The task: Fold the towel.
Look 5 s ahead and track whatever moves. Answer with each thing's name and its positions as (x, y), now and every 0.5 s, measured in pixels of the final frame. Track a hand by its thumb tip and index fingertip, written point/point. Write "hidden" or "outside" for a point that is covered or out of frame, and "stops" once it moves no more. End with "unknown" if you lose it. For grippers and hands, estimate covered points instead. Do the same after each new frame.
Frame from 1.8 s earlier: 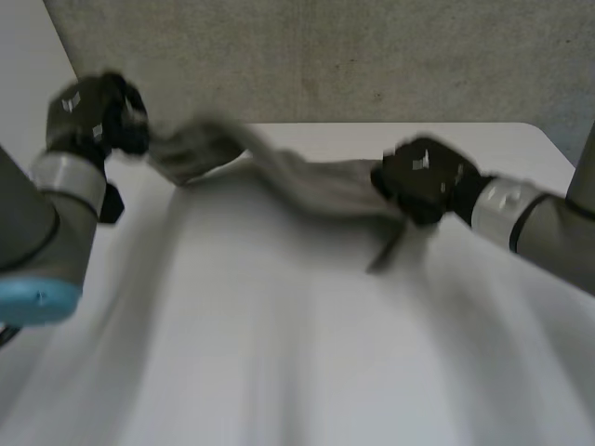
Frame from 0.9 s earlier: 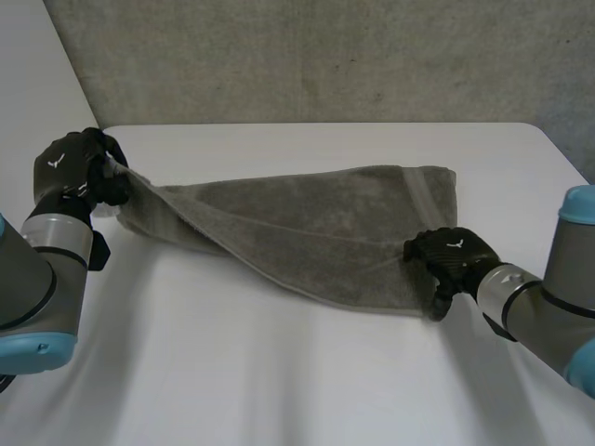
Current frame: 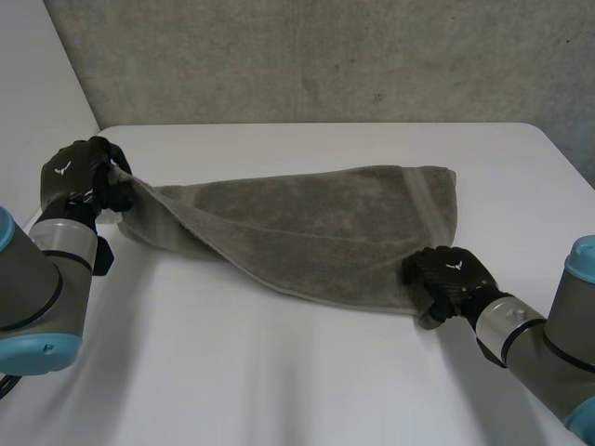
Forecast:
grey towel: (308, 234) (304, 227) (298, 205) (293, 190) (296, 220) (297, 238) (297, 241) (300, 230) (311, 232) (331, 252) (337, 262)
left hand: (129, 198)/(130, 175) (127, 197)/(129, 173) (120, 181)/(120, 153) (114, 167)/(112, 136) (124, 181)/(125, 152) (131, 190)/(133, 163) (134, 194)/(136, 167) (130, 188)/(132, 159) (117, 195)/(123, 163) (119, 216)/(126, 184) (144, 220)/(137, 181)
right hand: (424, 322)/(406, 282) (427, 298)/(418, 272) (462, 232)/(454, 215) (494, 183)/(486, 171) (474, 251)/(466, 237) (464, 297)/(455, 276) (475, 308)/(457, 281) (486, 274)/(493, 249) (525, 248)/(526, 227) (554, 240)/(524, 217) (522, 239)/(492, 201)

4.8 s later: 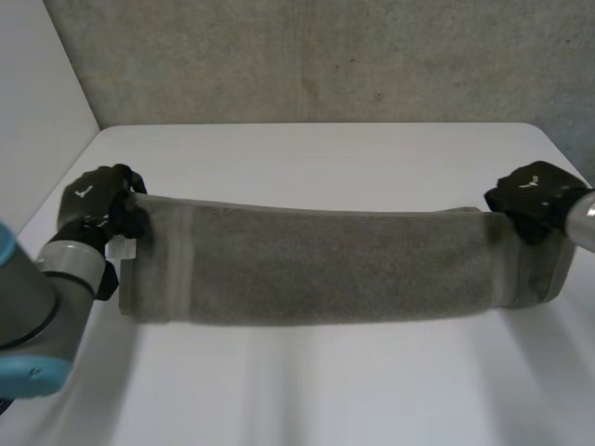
grey towel: (339, 263) (332, 261) (325, 258) (324, 258) (362, 261) (410, 266) (383, 271) (370, 273) (377, 275) stops
left hand: (144, 223)/(145, 195) (145, 216)/(125, 159) (145, 210)/(106, 124) (150, 243)/(116, 159) (152, 248)/(118, 164) (172, 225)/(141, 134) (212, 203)/(188, 103) (232, 226)/(214, 129) (232, 221)/(213, 123) (234, 221)/(215, 121) (237, 226)/(219, 128)
right hand: (525, 239)/(495, 209) (516, 240)/(489, 189) (507, 242)/(483, 168) (517, 280)/(497, 233) (516, 270)/(507, 251) outside (411, 247)/(388, 216) (451, 320)/(423, 271) (468, 325)/(436, 271) (480, 323)/(451, 274) (486, 311)/(468, 282)

